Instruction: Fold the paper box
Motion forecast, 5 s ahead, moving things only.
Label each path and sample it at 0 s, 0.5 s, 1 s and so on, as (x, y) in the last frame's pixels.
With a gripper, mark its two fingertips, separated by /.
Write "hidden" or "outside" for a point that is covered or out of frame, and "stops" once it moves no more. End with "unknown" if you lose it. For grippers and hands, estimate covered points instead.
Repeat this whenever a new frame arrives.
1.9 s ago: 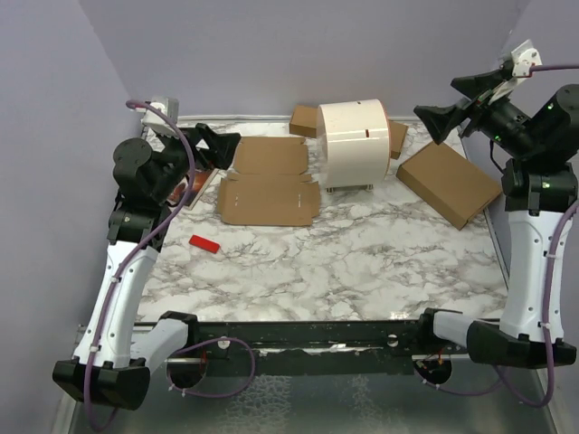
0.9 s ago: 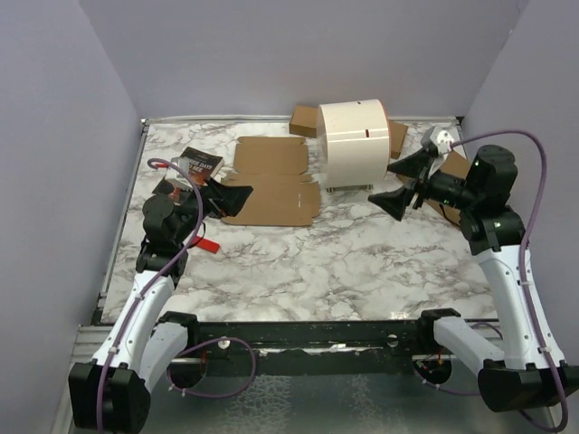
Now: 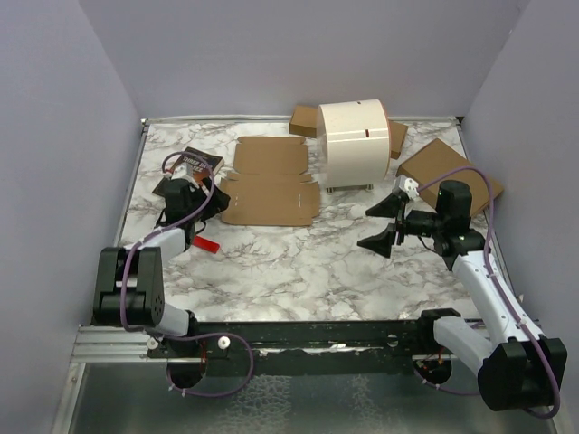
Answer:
flat brown cardboard box blank: (269, 184) (269, 184) (277, 194) (273, 178) (282, 167) (320, 188) (326, 200) (332, 211) (330, 212) (344, 195) (342, 202)
robot's left gripper: (210, 204)/(228, 196) (222, 198)/(226, 197) (229, 203)/(230, 203) (226, 190)/(227, 190) (235, 191)/(236, 192) (257, 209)/(258, 210) (262, 215)/(263, 215) (263, 214)/(263, 215) (262, 213)/(262, 213) (245, 187)/(263, 211) (294, 158)/(304, 180)
robot's right gripper: (358, 241)/(366, 212) (359, 239)/(368, 211) (358, 239)/(367, 211) (358, 243)/(365, 214) (366, 204)/(368, 171) (377, 179)/(383, 143) (385, 180)/(394, 144) (382, 192)/(385, 165) (381, 187)/(381, 184) (383, 187)/(383, 185) (378, 190)/(378, 188)

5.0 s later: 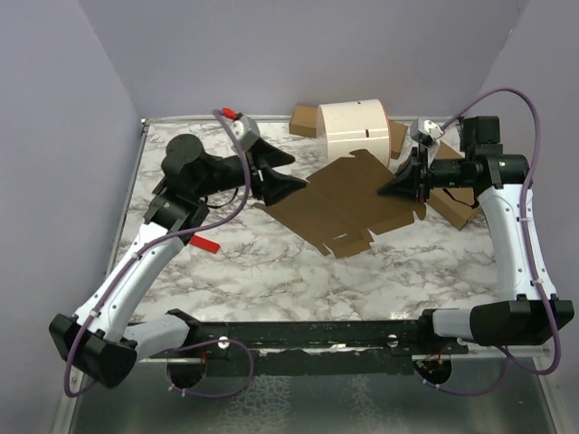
flat brown cardboard box blank: (342, 203) (334, 206) (326, 210) (320, 212) (317, 210) (316, 210) (317, 208) (321, 199) (327, 195) (329, 199) (328, 203)
robot's left gripper: (296, 158)/(305, 180) (339, 172)/(342, 183) (342, 183)/(342, 184) (320, 178)/(320, 179) (312, 177)/(312, 178) (312, 176)/(312, 176) (304, 166)/(307, 177) (232, 165)/(242, 171) (248, 153)/(257, 177) (264, 175)/(266, 192) (276, 184)/(276, 199)
robot's right gripper: (378, 190)/(378, 188) (375, 192)/(375, 190) (375, 197)/(375, 187) (374, 205)/(375, 190) (372, 204)/(372, 194) (372, 202)/(371, 197) (371, 200)/(371, 199) (373, 191)/(373, 190) (380, 185)/(380, 183) (380, 191)/(380, 189) (379, 194)/(379, 192)

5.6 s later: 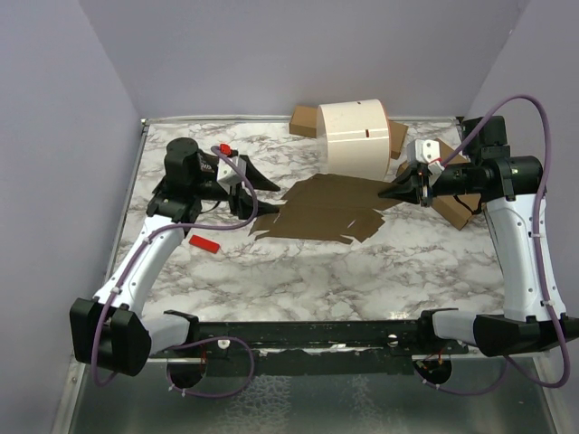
flat brown cardboard box blank: (327, 209) (328, 203) (325, 205) (325, 202) (323, 170) (316, 144) (311, 144) (312, 145) stops
robot's left gripper: (280, 190)/(280, 209) (289, 194)/(288, 207) (292, 196)/(291, 197) (278, 174)/(281, 186) (183, 164)/(200, 168) (208, 170)/(210, 170) (216, 167)/(217, 167) (216, 164)/(216, 168) (219, 170)/(221, 177) (228, 176)/(229, 185) (236, 181)/(236, 187)
robot's right gripper: (378, 194)/(378, 192) (378, 194)/(378, 192) (376, 195)/(376, 193) (374, 192)/(374, 190) (379, 149)/(380, 147) (380, 128)/(380, 126) (381, 134)/(381, 132) stops

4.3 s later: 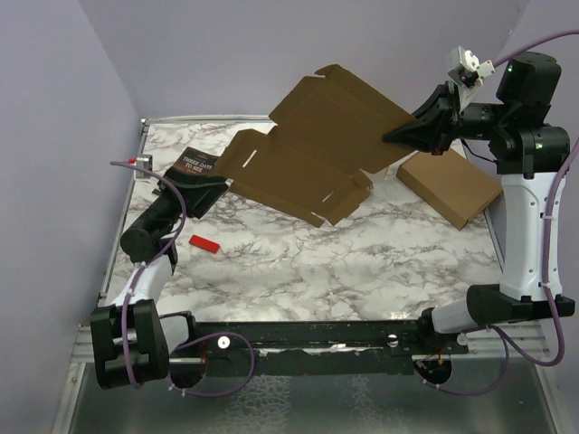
flat brown cardboard box blank: (313, 146) (314, 147) (315, 147) (315, 147) (322, 138) (327, 125) (329, 141) (327, 157) (325, 172) stops
robot's left gripper: (225, 174)/(226, 182) (232, 179)/(233, 187) (241, 184)/(241, 187) (242, 185)/(242, 185) (234, 182)/(236, 188) (231, 208)/(237, 219) (236, 185)/(248, 201) (232, 177)/(250, 193) (237, 201)/(248, 211) (246, 197)/(252, 212) (269, 195)/(273, 204)
robot's right gripper: (384, 135)/(384, 133) (384, 135)/(384, 133) (383, 135)/(383, 133) (383, 135)/(383, 133) (385, 132)/(385, 130) (391, 121)/(391, 121) (392, 132)/(392, 130) (390, 166)/(390, 165) (390, 162)/(390, 160) stops

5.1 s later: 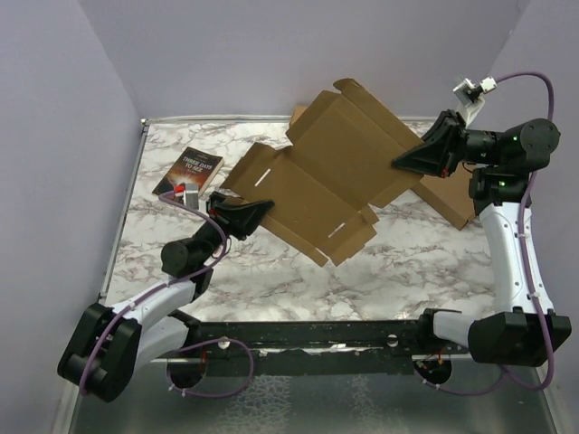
flat brown cardboard box blank: (325, 173) (323, 169) (321, 168) (319, 168) (317, 168) (312, 169) (319, 157) (312, 176) (313, 185) (313, 189) (313, 190)
robot's left gripper: (271, 196)/(272, 199) (270, 196)/(270, 197) (276, 185)/(276, 185) (278, 186)/(278, 187) (277, 185)/(277, 186) (260, 183)/(265, 190) (232, 192)/(244, 198) (286, 201)/(294, 205) (294, 189)/(303, 196) (290, 193)/(302, 198) (293, 194)/(306, 198)
robot's right gripper: (392, 160)/(392, 159) (389, 163)/(389, 161) (384, 169)/(384, 168) (380, 168)/(380, 167) (376, 168)/(376, 167) (379, 165)/(379, 164) (379, 164)/(379, 162) (366, 179)/(366, 178) (357, 196)/(357, 195) (354, 194)/(353, 193) (349, 202)/(349, 202)

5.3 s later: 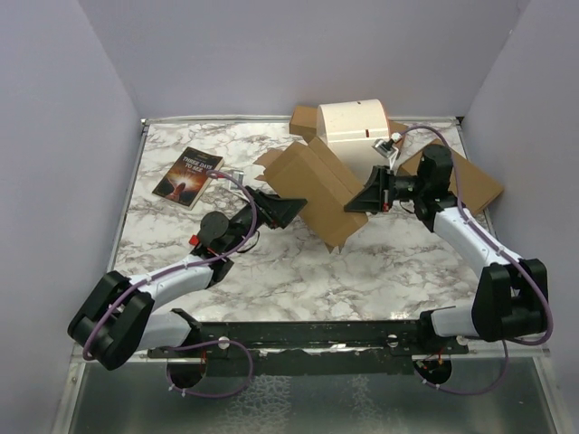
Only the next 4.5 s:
flat brown cardboard box blank: (313, 192) (312, 193) (311, 193) (309, 162) (326, 160) (326, 168) (327, 177) (331, 189) (336, 204) (332, 210)
robot's left gripper: (294, 195)/(305, 199) (296, 200)/(298, 201) (295, 199)/(300, 200) (258, 180)/(275, 190) (221, 146)/(248, 168) (238, 154)/(253, 174) (256, 170)/(261, 179) (270, 179)/(270, 180) (281, 210)/(282, 210) (280, 211)/(281, 211)
robot's right gripper: (344, 207)/(344, 207) (342, 209)/(342, 209) (342, 206)/(342, 206) (358, 169)/(358, 168) (375, 167)/(375, 166) (376, 176)/(377, 175) (374, 179)/(375, 177) (376, 179)/(377, 177) (375, 189)/(375, 188) (367, 194)/(368, 193)

